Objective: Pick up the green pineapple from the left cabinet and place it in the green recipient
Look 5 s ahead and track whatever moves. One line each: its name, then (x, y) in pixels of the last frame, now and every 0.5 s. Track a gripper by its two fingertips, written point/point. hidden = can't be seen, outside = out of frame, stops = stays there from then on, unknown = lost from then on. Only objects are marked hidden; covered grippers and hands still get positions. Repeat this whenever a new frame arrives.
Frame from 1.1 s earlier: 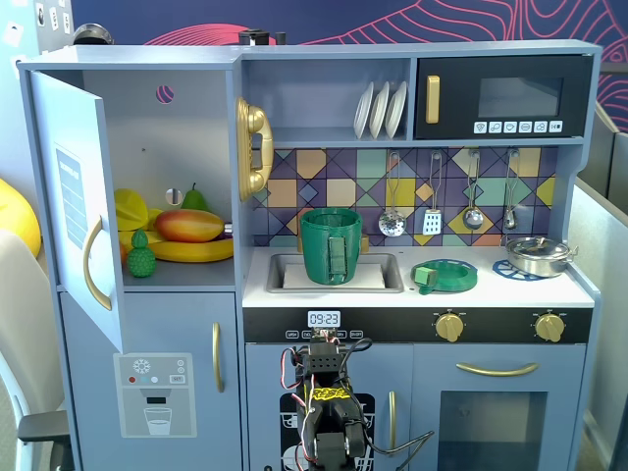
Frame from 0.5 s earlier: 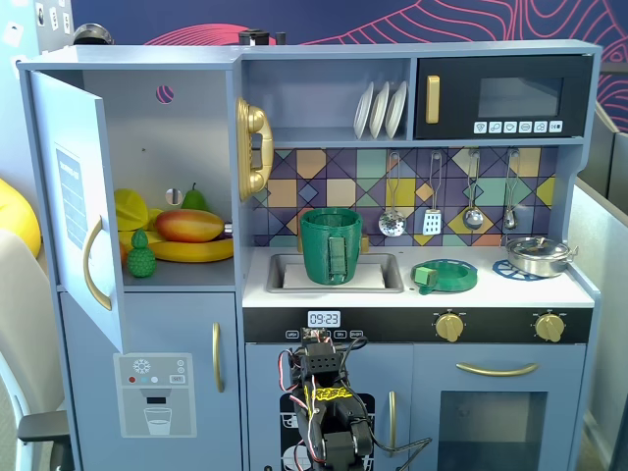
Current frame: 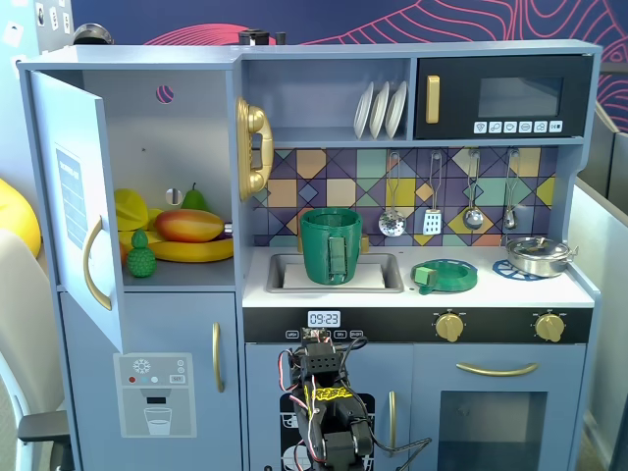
green toy pineapple: (141, 257) (141, 257) (141, 257) (141, 257) (141, 257) (141, 257) (141, 257) (145, 251) (157, 238) (209, 234) (245, 229)
gripper: (316, 424)/(316, 424) (276, 401)/(279, 416) (208, 286)/(212, 326) (191, 259)/(196, 303) (178, 241)/(184, 285) (166, 236)/(172, 278) (156, 237)/(162, 279) (141, 241)/(144, 251) (153, 233)/(156, 242) (197, 223)/(200, 233) (279, 204)/(281, 214)

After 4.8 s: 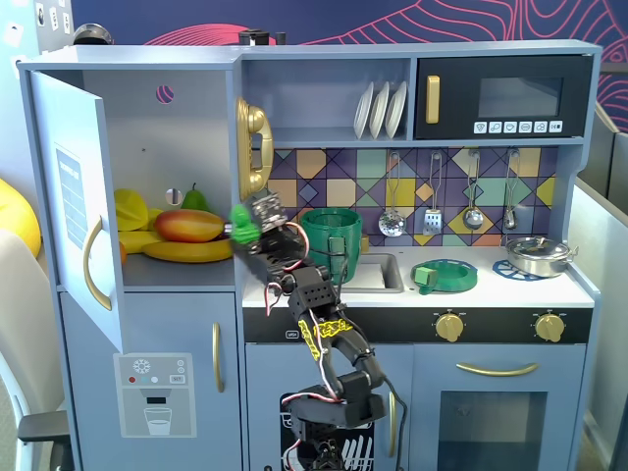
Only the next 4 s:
green toy pineapple: (245, 229) hidden (327, 194) hidden hidden hidden hidden hidden hidden
gripper: (241, 217)/(244, 226) (315, 190)/(317, 200) (330, 180)/(331, 189) (334, 171)/(329, 211) (333, 181)/(327, 223) (319, 246)/(316, 288) (315, 308)/(314, 351) (319, 392)/(316, 435) (322, 422)/(319, 437)

